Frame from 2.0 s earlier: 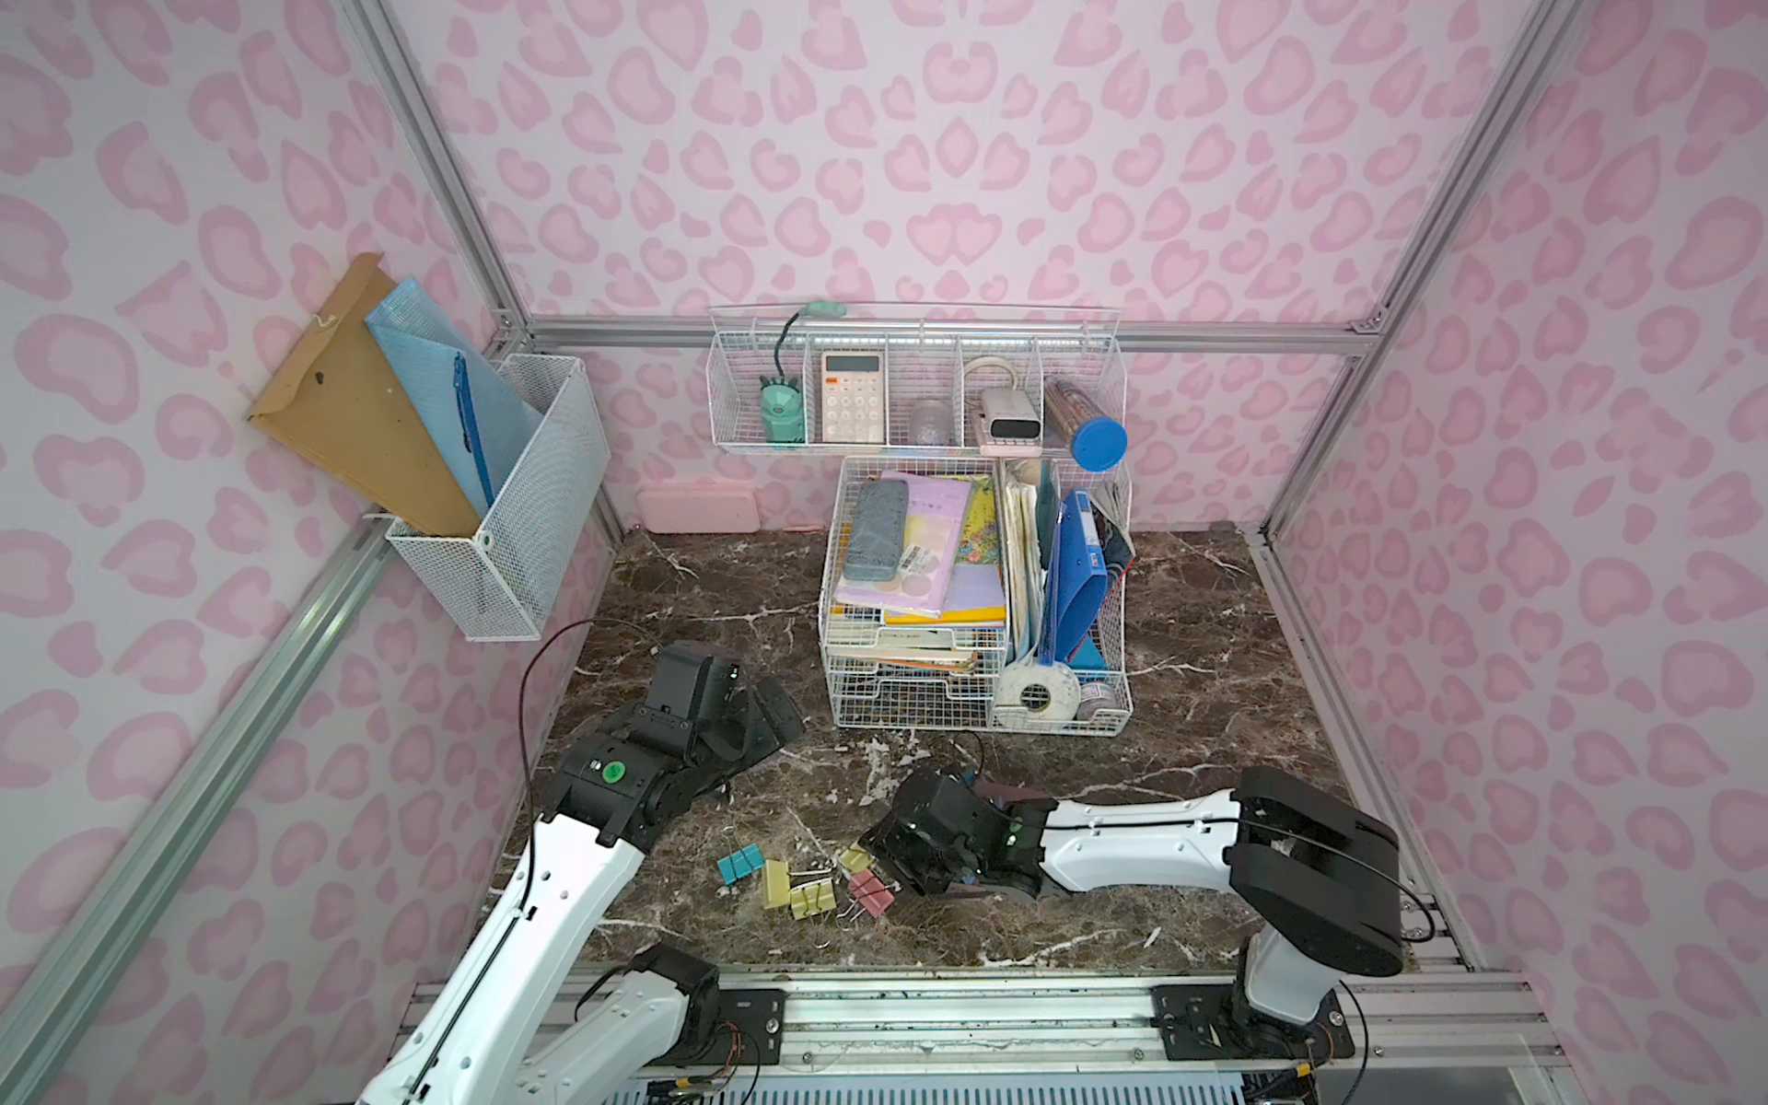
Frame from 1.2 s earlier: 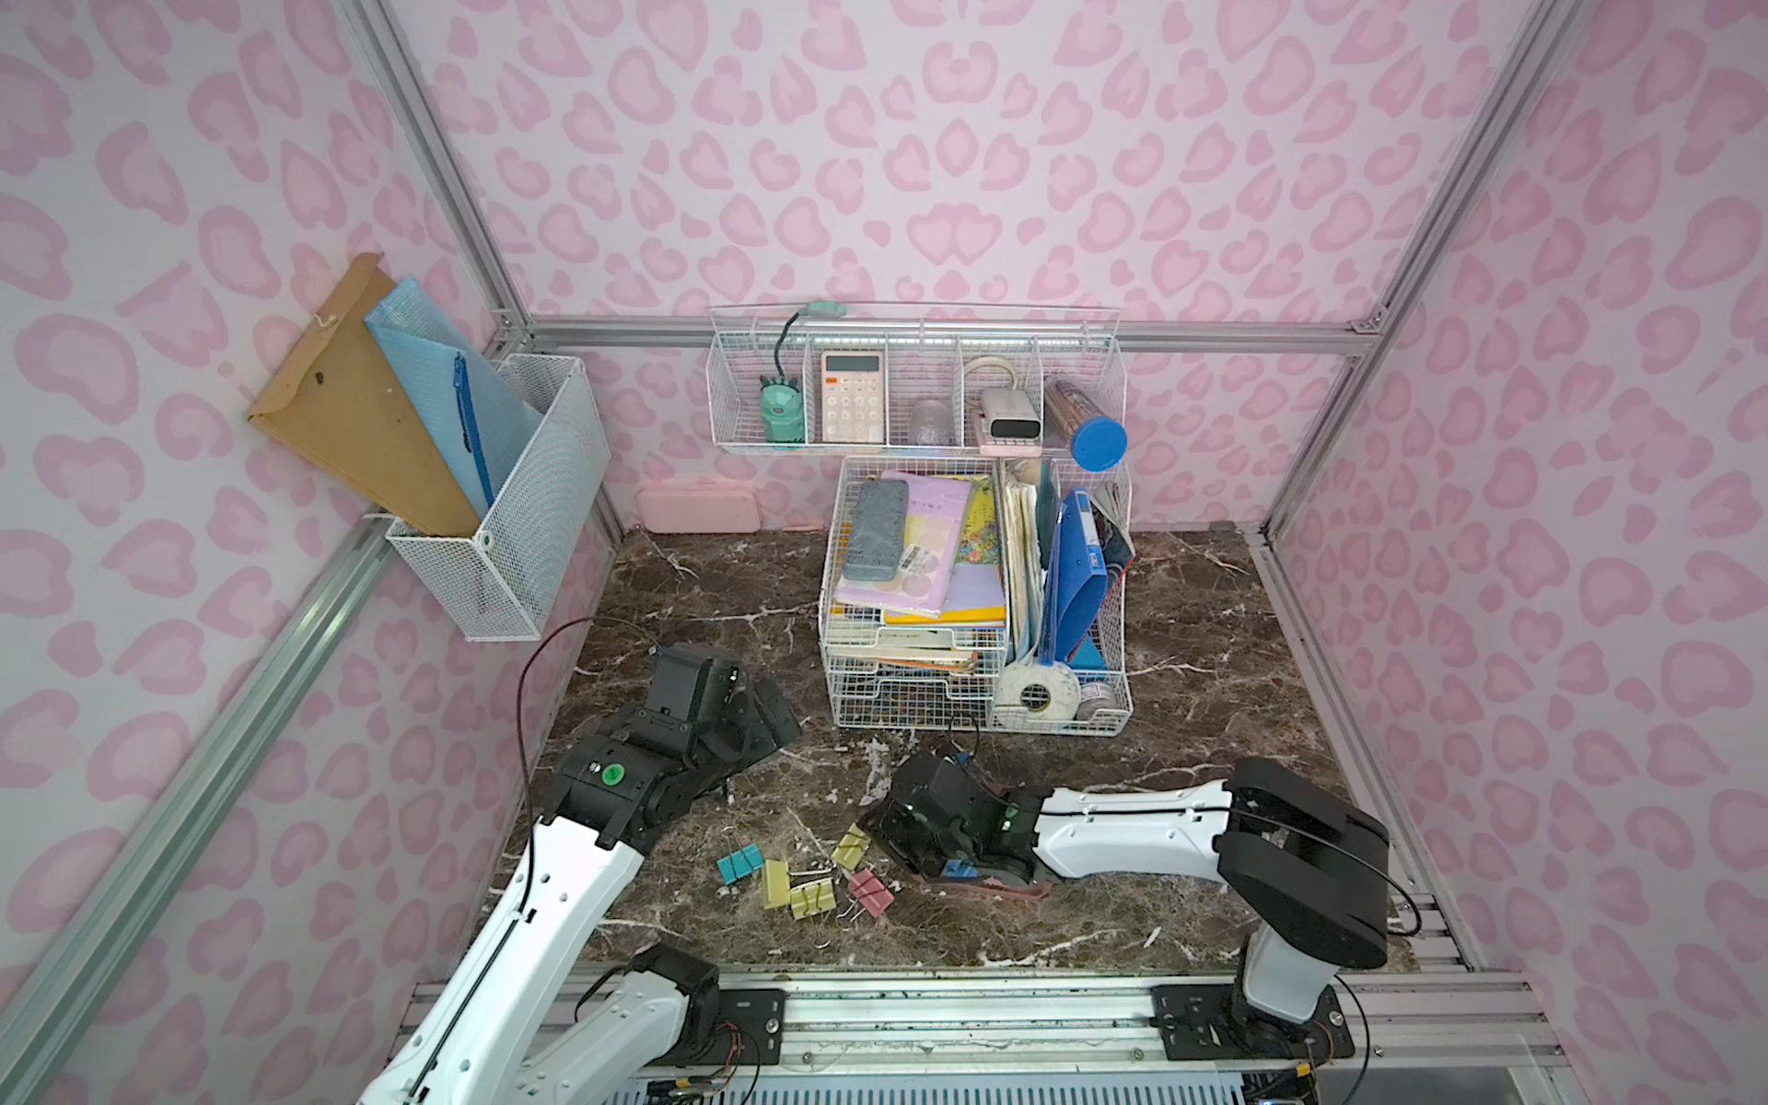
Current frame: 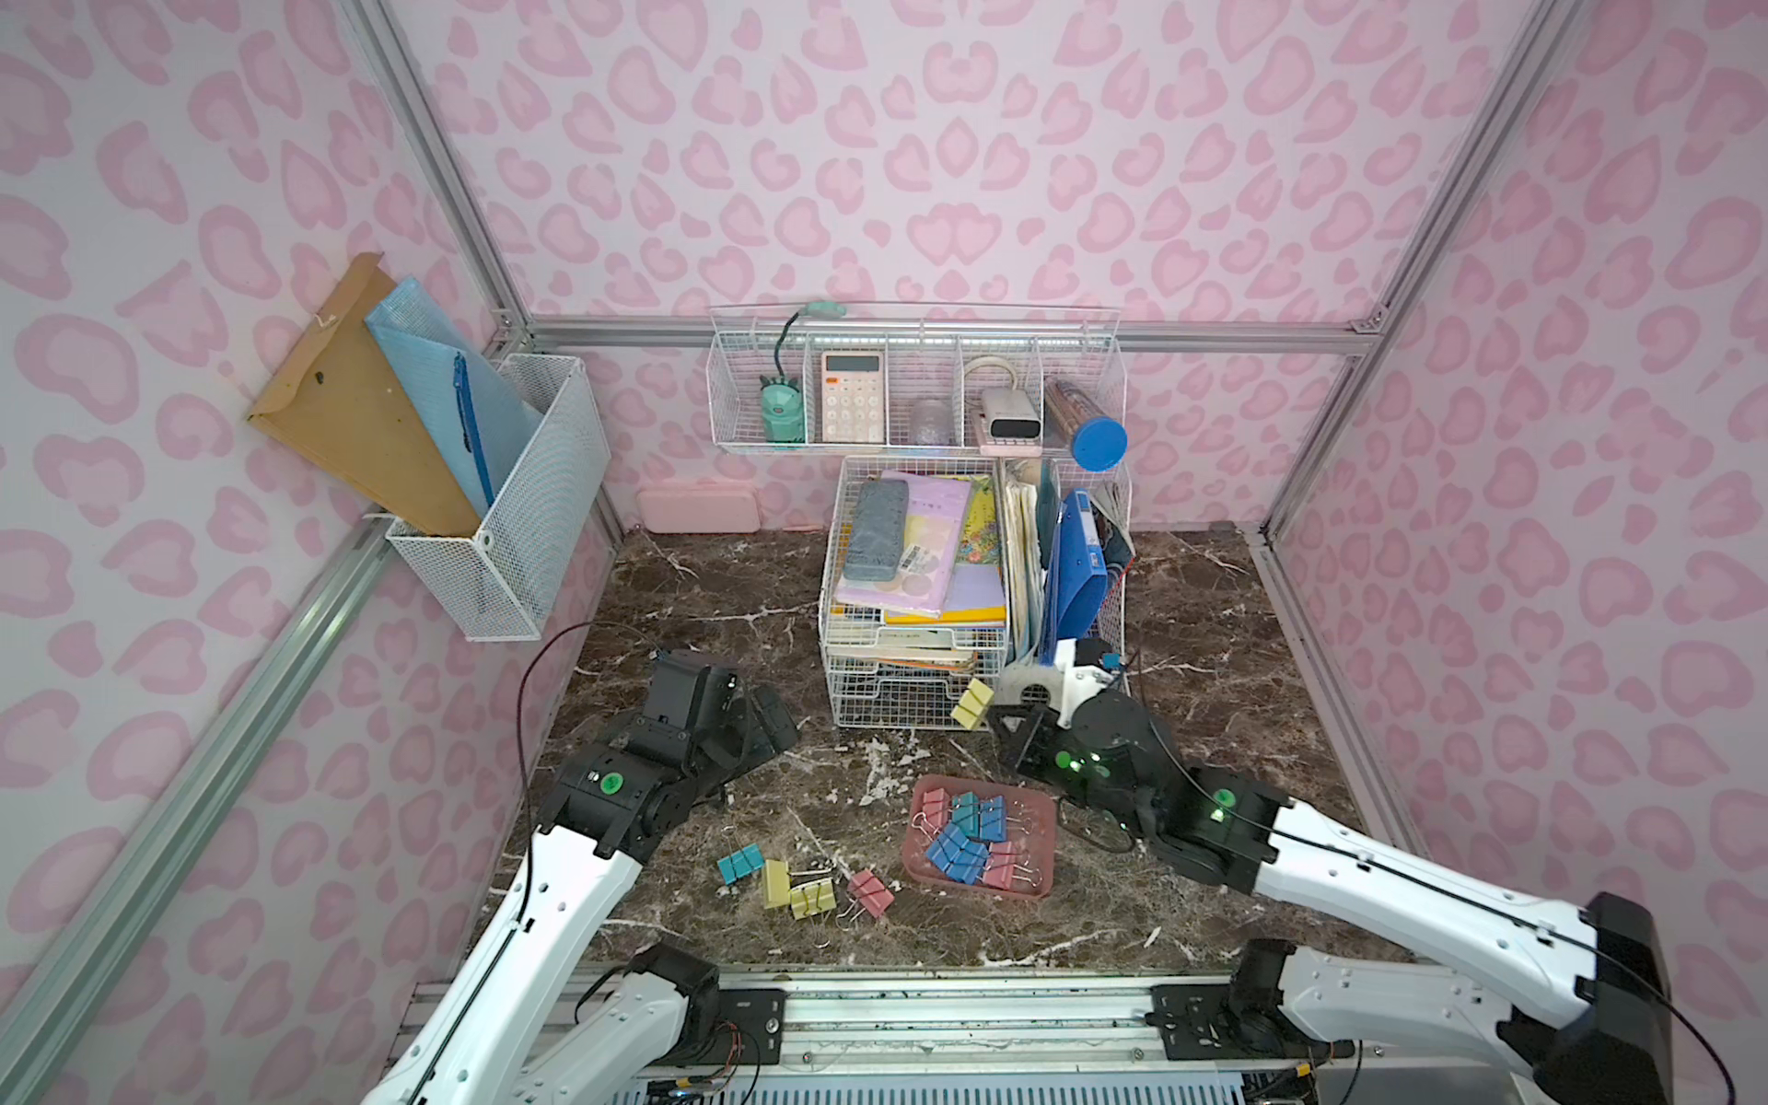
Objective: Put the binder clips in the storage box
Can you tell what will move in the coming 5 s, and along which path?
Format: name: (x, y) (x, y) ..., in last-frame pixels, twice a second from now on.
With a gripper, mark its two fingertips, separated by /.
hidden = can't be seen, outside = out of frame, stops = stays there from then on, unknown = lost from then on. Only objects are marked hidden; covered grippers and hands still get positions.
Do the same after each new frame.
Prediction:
yellow binder clip: (972, 702) (1025, 812) (1059, 805) (1050, 804) (1033, 790) (997, 804) hidden (1003, 820) stops
robot's left gripper: (718, 750)/(788, 710) (731, 750)/(799, 709) (733, 749)/(800, 709) (733, 750)/(801, 709) (731, 752)/(799, 712) (726, 753)/(796, 713) (713, 775)/(786, 737) (669, 787)/(741, 739) stops
robot's right gripper: (986, 714)/(988, 714) (1037, 811)/(1039, 812) (1066, 806)/(1068, 807) (1059, 805)/(1061, 805) (1044, 790)/(1046, 791) (1006, 801)/(1008, 801) (944, 788)/(985, 783) (800, 923)/(840, 882) (858, 912)/(882, 885) (852, 900)/(863, 888) (853, 862)/(855, 861)

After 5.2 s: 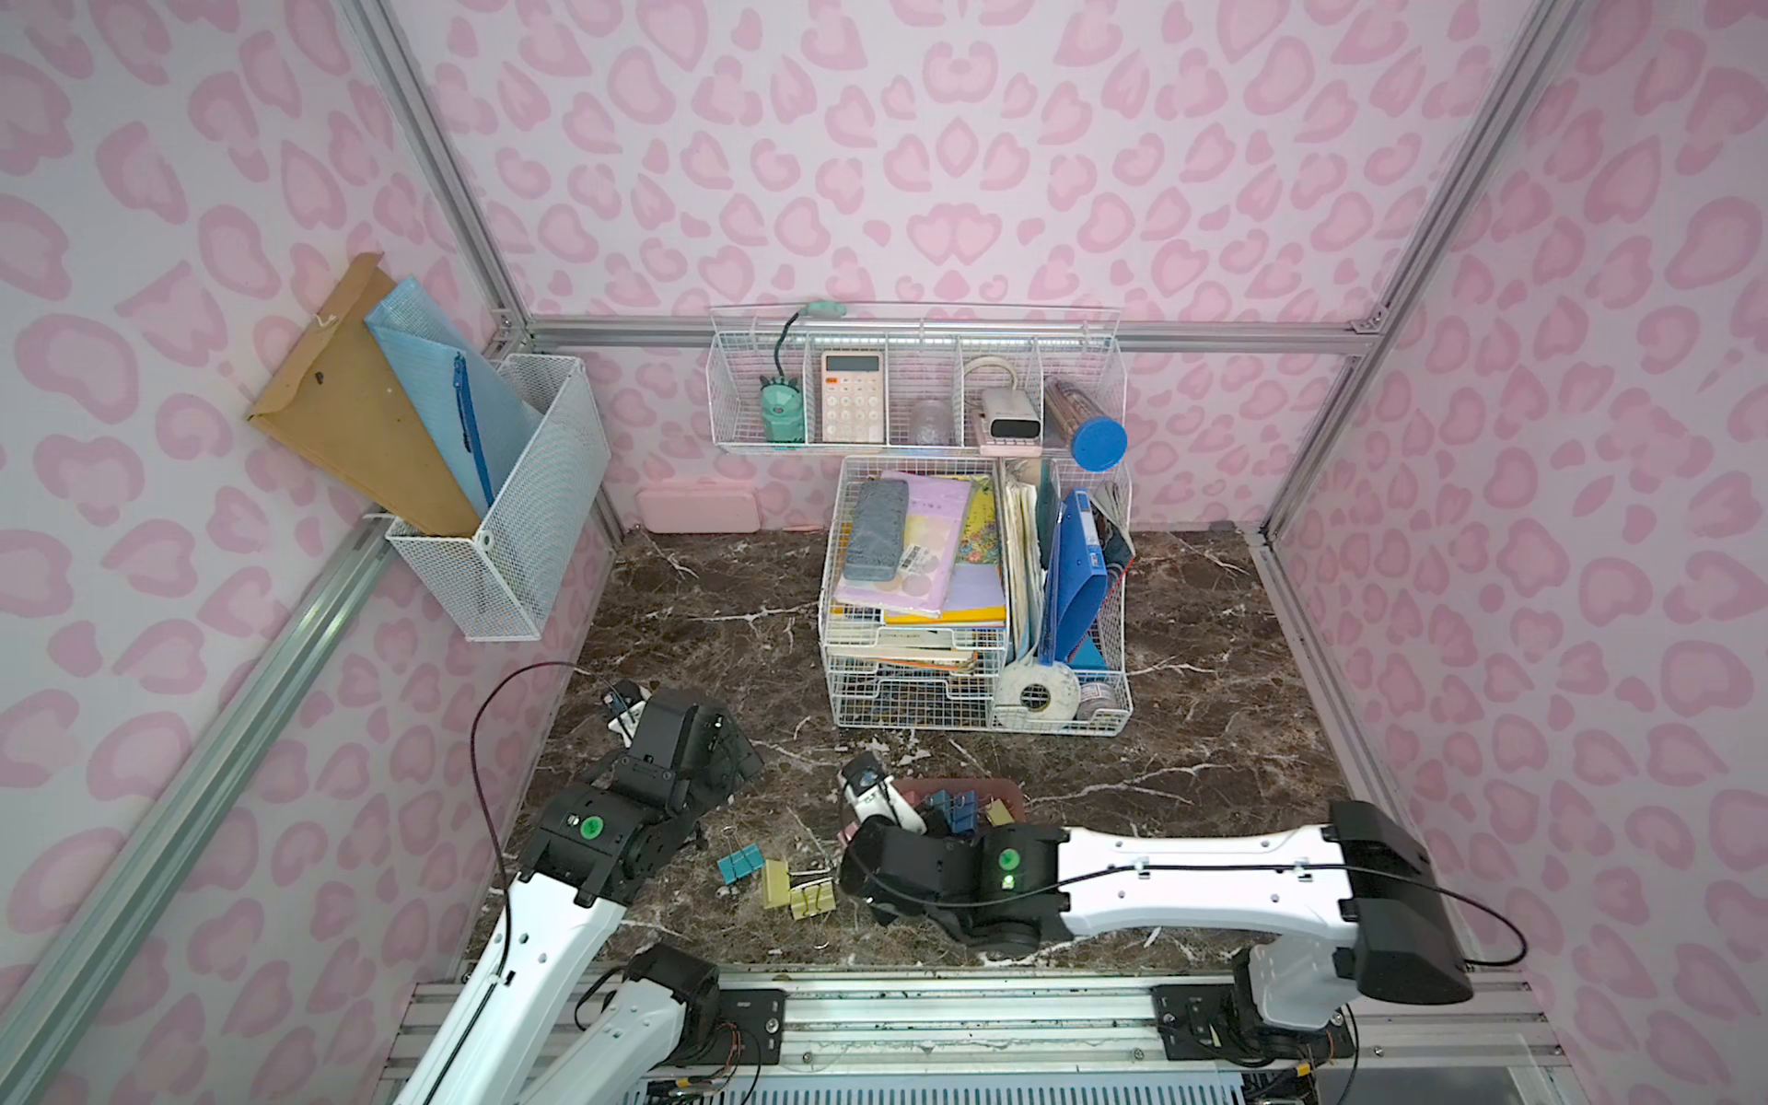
pink binder clip: hidden (997, 796) (964, 833) (943, 849) hidden hidden (945, 851) hidden (945, 851) hidden hidden
yellow binder clip: (812, 898) (812, 898) (812, 898) (812, 898) (812, 898) hidden hidden (790, 843) (814, 807) hidden hidden
robot's left gripper: (668, 789)/(738, 739) (725, 759)/(791, 725) (744, 753)/(809, 723) (740, 784)/(796, 755) (710, 829)/(773, 786) (676, 777)/(742, 731) (675, 784)/(743, 741) (681, 786)/(748, 743) (688, 771)/(754, 730) (696, 778)/(763, 742) (699, 778)/(768, 745)
robot's right gripper: (869, 836)/(872, 834) (1017, 786)/(1019, 786) (985, 828)/(987, 829) (948, 804)/(980, 818) (878, 845)/(902, 865) (820, 893)/(847, 928) (799, 901)/(813, 919) (796, 905)/(797, 907) (809, 793)/(811, 794) (882, 860)/(885, 860) (903, 864)/(906, 864)

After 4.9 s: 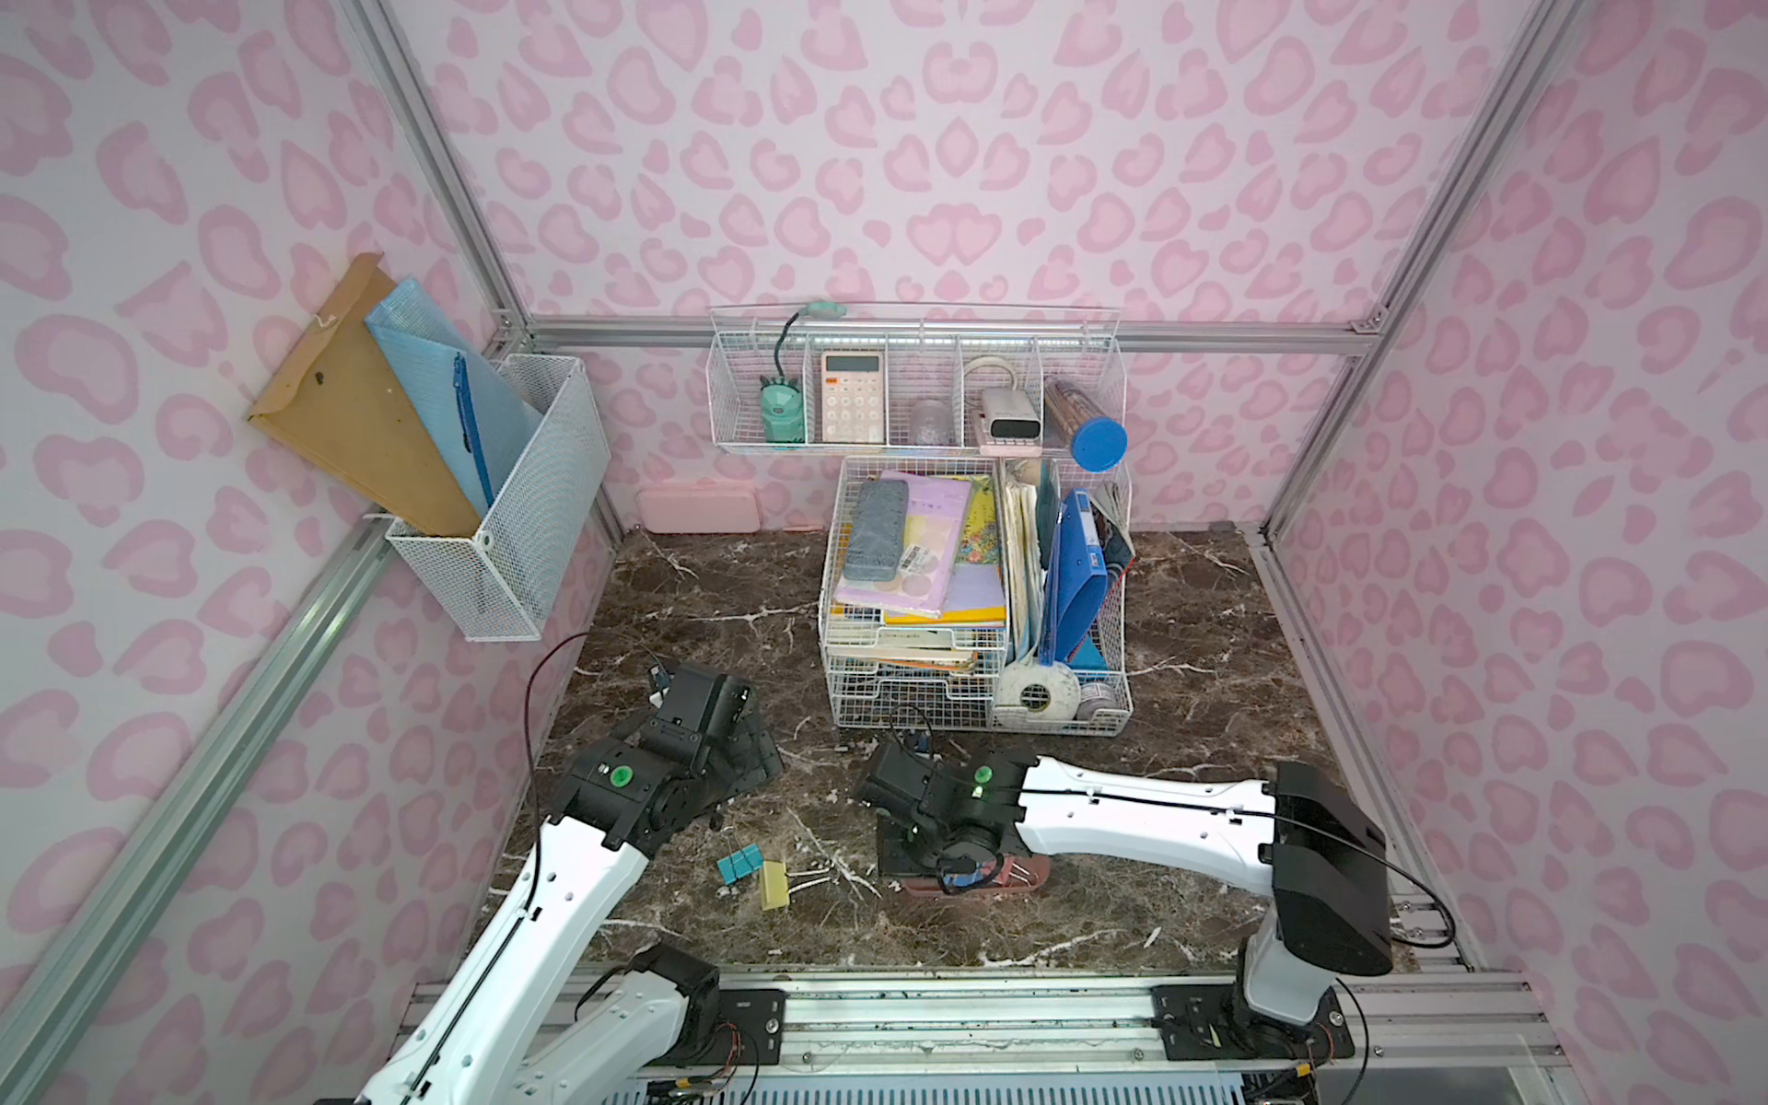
teal binder clip: (738, 865) (738, 865) (738, 865) (738, 865) (738, 865) (738, 865) (738, 865) (738, 865) (735, 792) (856, 779) (939, 796)
robot's left gripper: (696, 778)/(765, 745) (701, 777)/(769, 745) (698, 779)/(766, 747) (663, 785)/(731, 739) (690, 860)/(725, 810) (718, 878)/(725, 825) (733, 871)/(736, 829) (733, 838)/(734, 831) (701, 763)/(701, 760) (829, 770)/(831, 768) (941, 762)/(944, 762)
robot's right gripper: (896, 860)/(899, 860) (926, 884)/(929, 884) (896, 870)/(927, 866) (855, 798)/(880, 800) (828, 802)/(850, 803) (864, 799)/(888, 801) (874, 796)/(898, 798) (879, 792)/(903, 795) (915, 782)/(945, 790) (1006, 740)/(1037, 760) (1025, 741)/(1051, 767)

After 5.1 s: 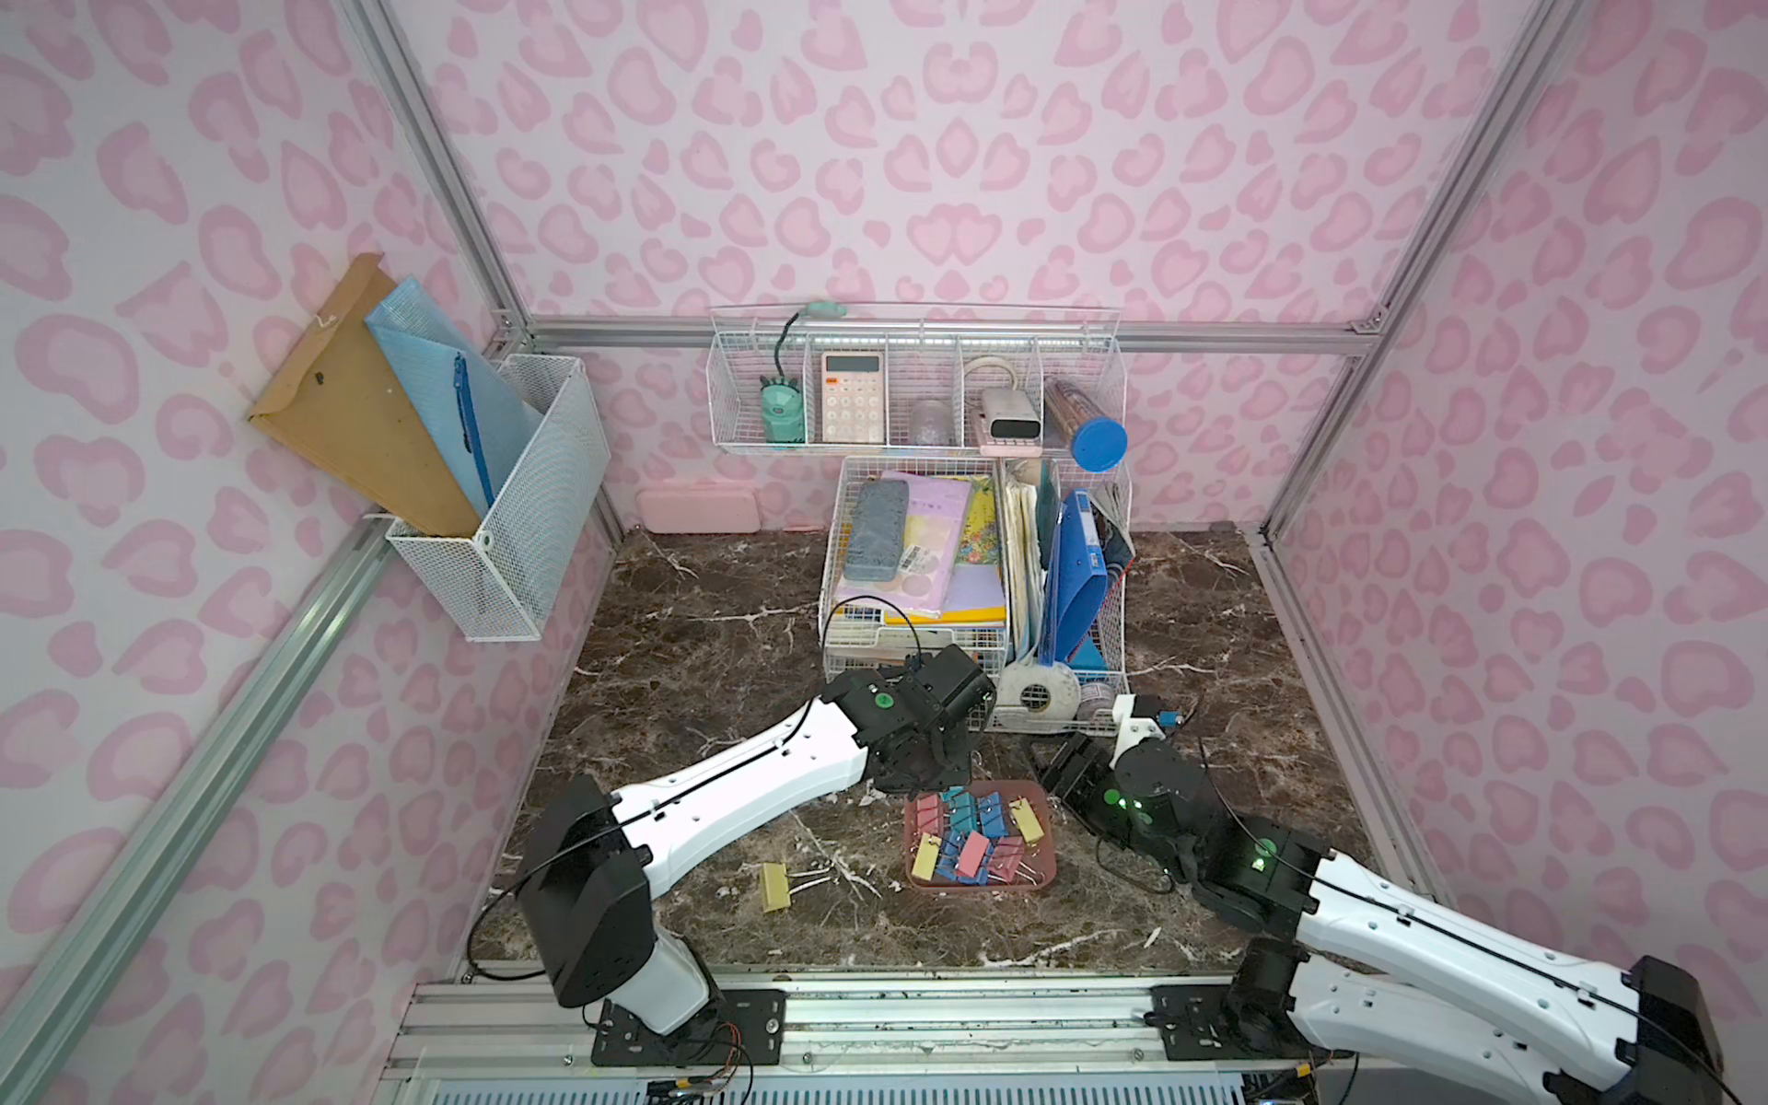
teal binder clip: (956, 801) hidden (931, 837) (925, 834) (925, 834) hidden hidden hidden hidden hidden hidden
robot's left gripper: (940, 773)/(943, 772) (929, 802)/(932, 803) (929, 816)/(938, 817) (905, 754)/(956, 757) (676, 747)/(735, 687) (613, 815)/(637, 731) stops
robot's right gripper: (1022, 741)/(1048, 767) (1021, 744)/(1046, 771) (1018, 749)/(1044, 776) (980, 747)/(1010, 771) (744, 765)/(795, 766) (748, 887)/(801, 857) (768, 903)/(804, 878) (780, 886)/(808, 867) (773, 855)/(807, 837) (782, 898)/(818, 873) (789, 900)/(817, 881)

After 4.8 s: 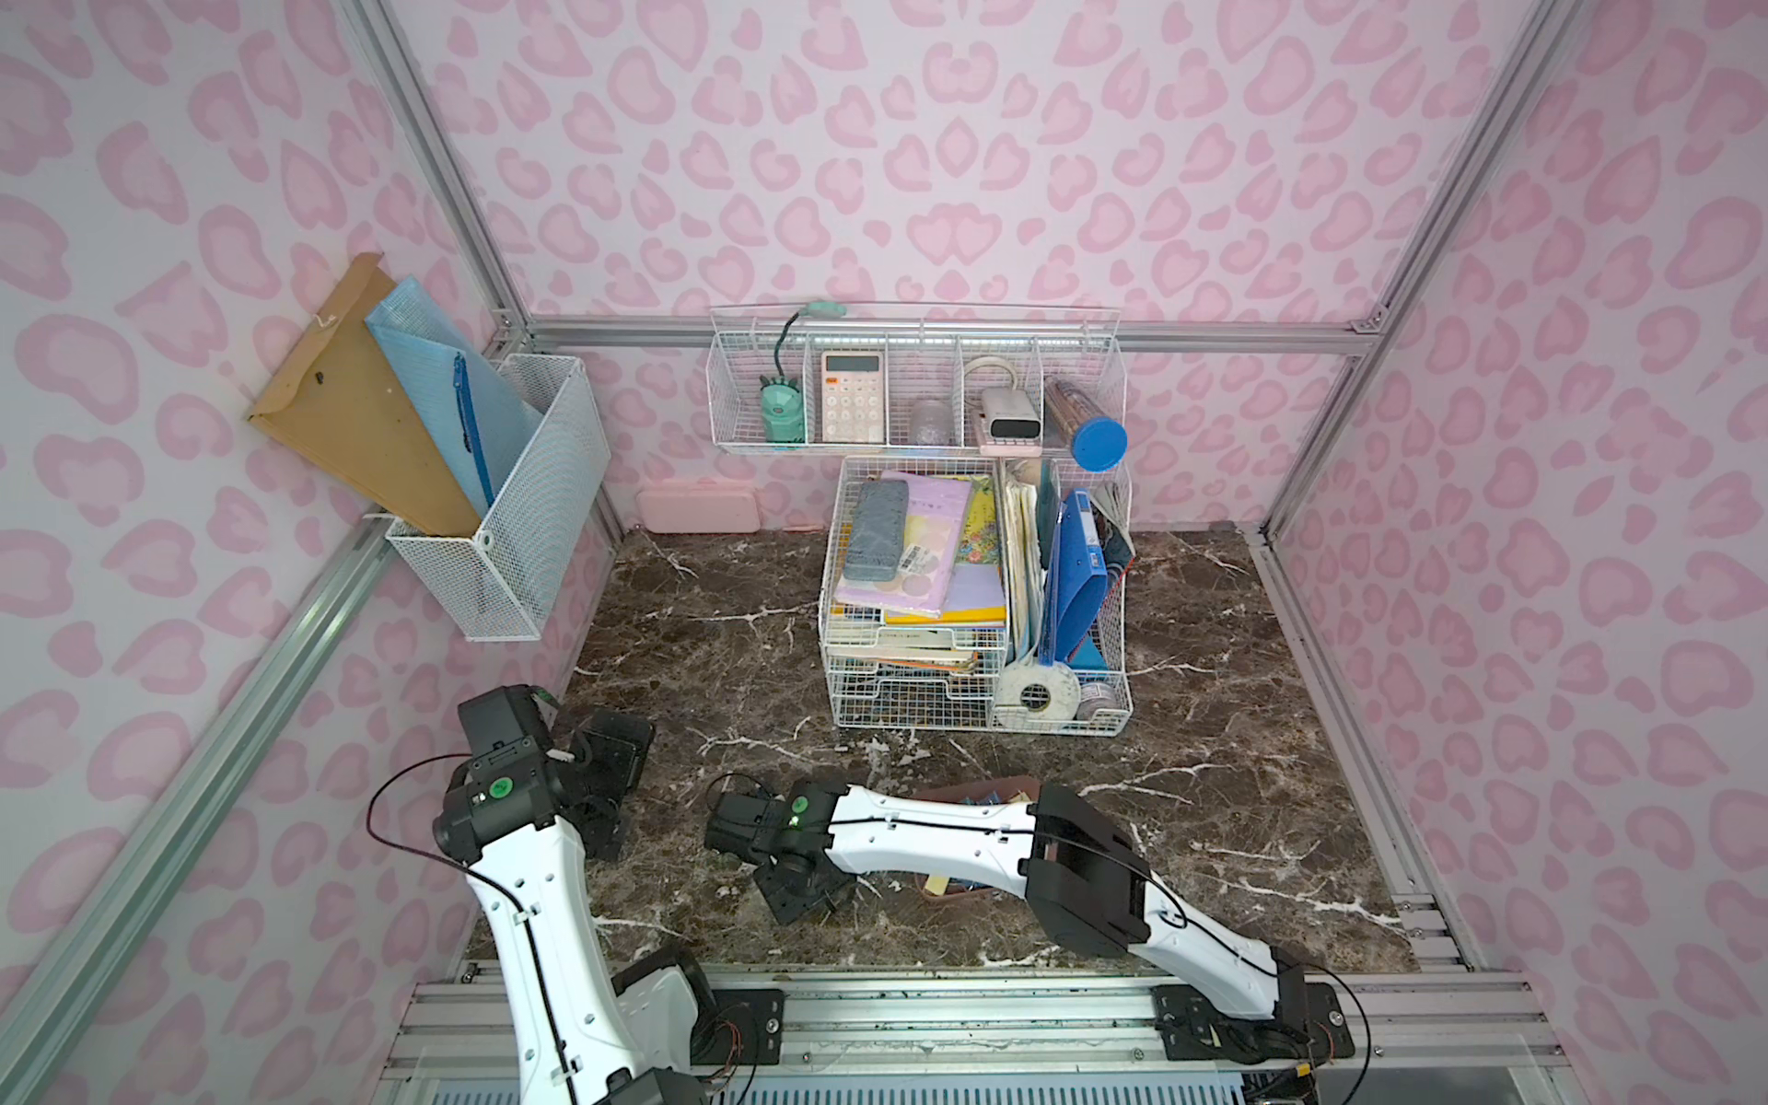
robot's left gripper: (628, 814)/(651, 732) (625, 815)/(649, 733) (666, 775)/(697, 706) (802, 750)/(859, 726) (831, 768)/(897, 762) (813, 768)/(881, 763) (763, 739)/(838, 732) (661, 717)/(730, 695) (655, 690)/(720, 674) (674, 708)/(740, 697) (671, 689)/(736, 675)
robot's right gripper: (788, 902)/(819, 881) (792, 897)/(812, 883) (784, 828)/(806, 817) (968, 793)/(991, 789) (981, 824)/(1003, 821) (963, 833)/(1008, 825) (996, 747)/(1056, 746) (1186, 680)/(1266, 704) (1223, 698)/(1299, 724) (1199, 684)/(1273, 699) (1195, 672)/(1269, 685)

